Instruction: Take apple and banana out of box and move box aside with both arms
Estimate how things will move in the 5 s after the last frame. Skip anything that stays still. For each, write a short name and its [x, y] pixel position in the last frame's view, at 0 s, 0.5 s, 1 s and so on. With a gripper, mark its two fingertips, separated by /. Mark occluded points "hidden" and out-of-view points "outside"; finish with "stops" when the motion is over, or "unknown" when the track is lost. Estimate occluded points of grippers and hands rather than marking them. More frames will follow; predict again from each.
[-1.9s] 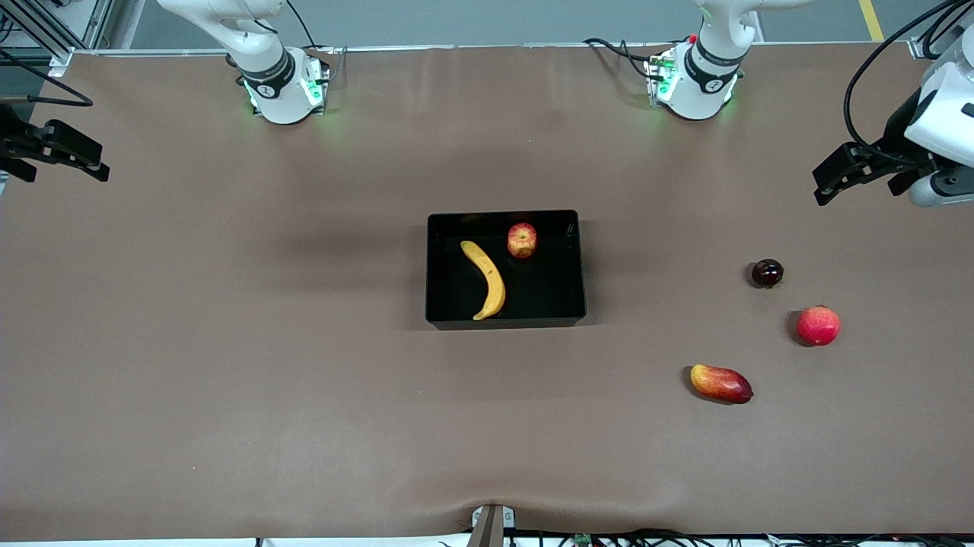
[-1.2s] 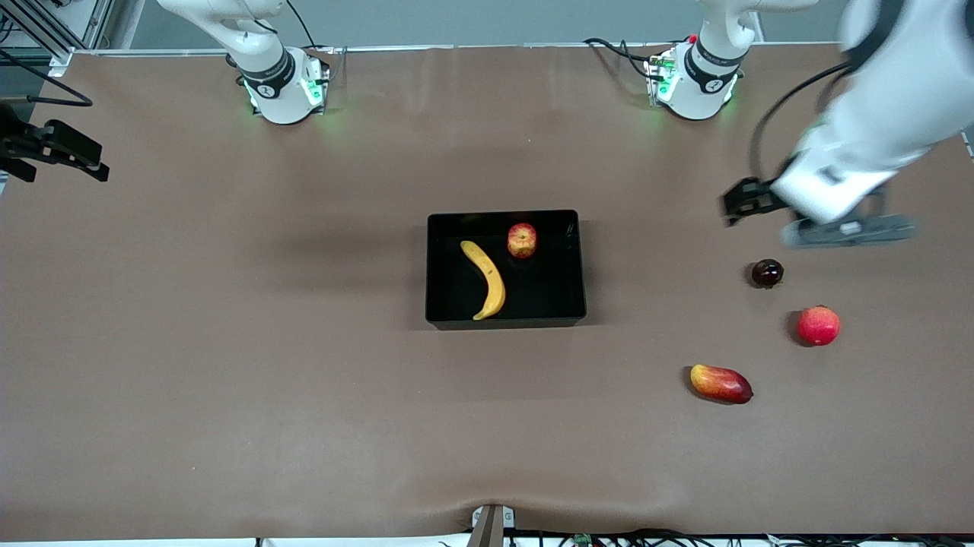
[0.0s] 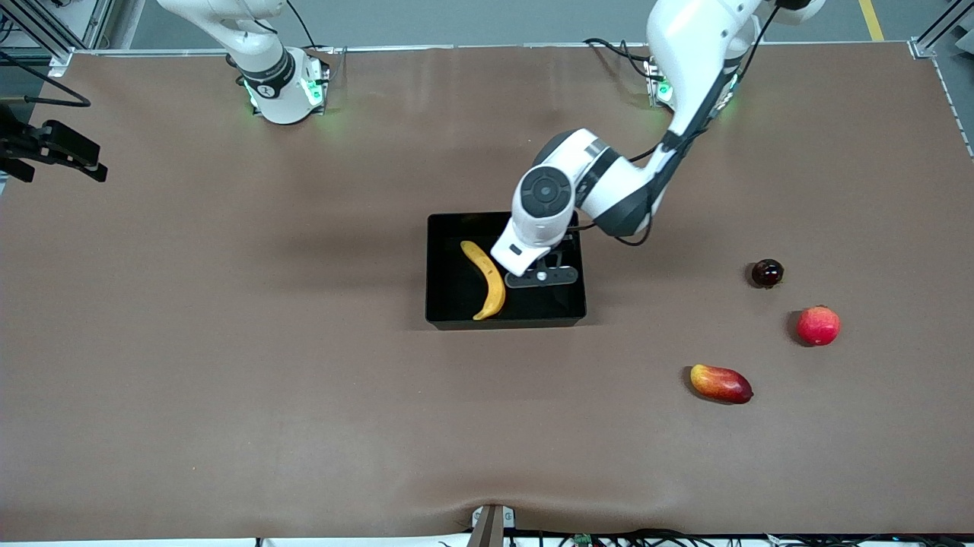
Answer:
red-yellow apple: hidden hidden [522, 240] [527, 241] [604, 267] [688, 297] [721, 315] stops
robot's left gripper: [511, 255]/[553, 251] [509, 249]/[547, 244] [503, 245]/[534, 240] [503, 246]/[531, 242] [578, 277]/[610, 268] [684, 304]/[714, 292] [712, 323]/[740, 313] [707, 330]/[747, 315] [635, 308]/[679, 293] [517, 279]/[556, 259] [471, 268]/[502, 242]
robot's right gripper: [36, 177]/[104, 176] [34, 176]/[102, 176] [35, 177]/[102, 177] [35, 177]/[103, 177] [40, 180]/[108, 179] [133, 214]/[195, 204] [166, 261]/[222, 251] [149, 282]/[205, 275] [190, 279]/[240, 274] [222, 268]/[272, 269] [250, 260]/[299, 262]

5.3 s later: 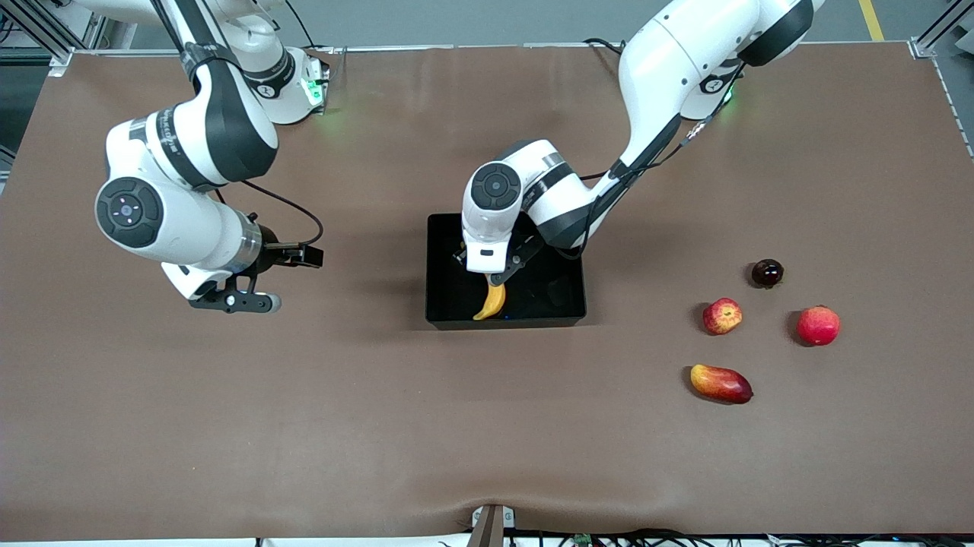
robot's left gripper: [466, 264]/[495, 238] [477, 282]/[504, 255] [479, 285]/[507, 258] [481, 287]/[508, 259] [481, 286]/[507, 259] [479, 291]/[503, 262] [476, 293]/[501, 264] [470, 293]/[497, 267] [464, 292]/[493, 267] [459, 287]/[488, 264] [456, 276]/[476, 262]
robot's right gripper: [268, 260]/[315, 262] [293, 252]/[340, 256] stops

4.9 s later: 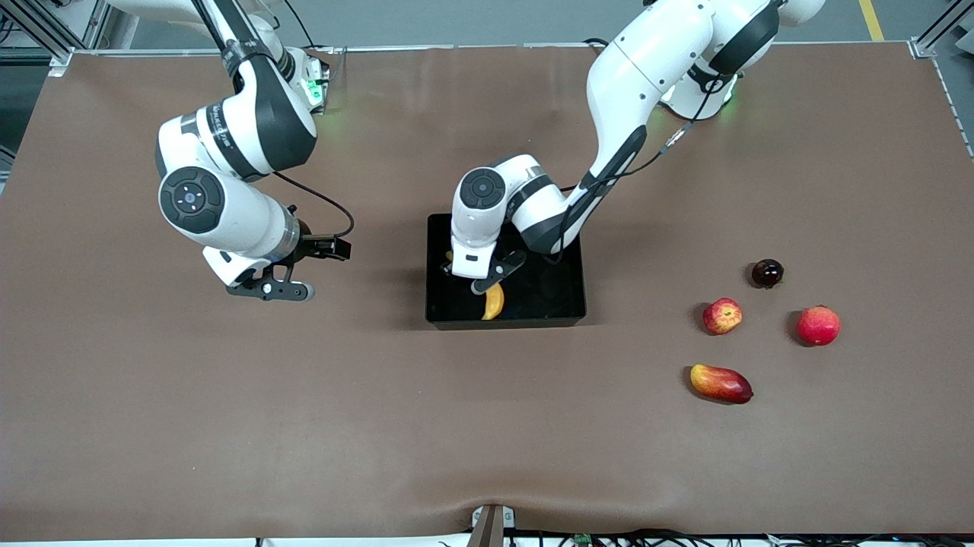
yellow banana: [481, 281] [466, 284] [472, 287] [495, 295] [594, 323] [694, 351] [773, 374] stops
black box: [505, 269] [505, 270] [503, 273] [501, 275] [501, 275] [501, 275] [498, 275] [483, 274] [384, 282] [308, 287] [246, 294]
robot's left gripper: [455, 279]/[480, 261] [455, 273]/[466, 265] [441, 273]/[453, 265] [481, 277]/[495, 267] [609, 318]/[624, 309] [759, 351]/[774, 343] [766, 362]/[781, 356] [767, 365]/[797, 354] [825, 342]/[883, 328] [862, 271]/[931, 261] [840, 233]/[906, 225]
robot's right gripper: [294, 251]/[341, 255] [294, 252]/[341, 255] [292, 252]/[339, 256] [300, 260]/[347, 263] [353, 280]/[397, 279] [405, 284]/[445, 279] [420, 289]/[444, 284] [409, 286]/[411, 286] [295, 295]/[298, 295] [211, 287]/[214, 287] [168, 293]/[170, 293]

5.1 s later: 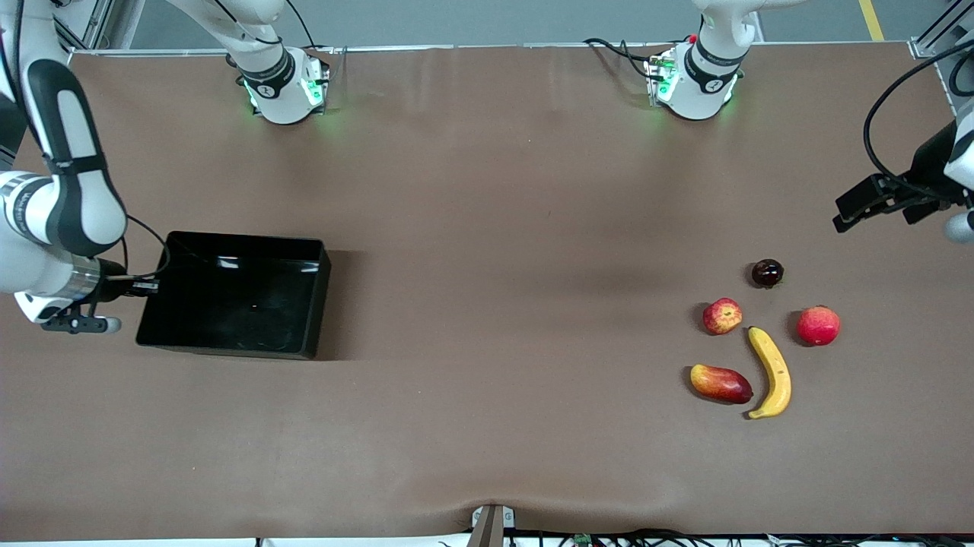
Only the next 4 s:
black box: [234, 295] [209, 293] stops
robot's left gripper: [839, 228]/[904, 219] [835, 203]/[899, 193] [821, 203]/[885, 194] [819, 205]/[883, 196] [809, 211]/[869, 197] [806, 210]/[868, 199] [796, 210]/[860, 201] [797, 208]/[862, 200] [808, 202]/[875, 197]
robot's right gripper: [161, 293]/[164, 293] [139, 289]/[141, 289] [121, 304]/[143, 304] [88, 347]/[135, 337] [124, 313]/[174, 310] [74, 199]/[136, 196] [59, 164]/[123, 162] stops

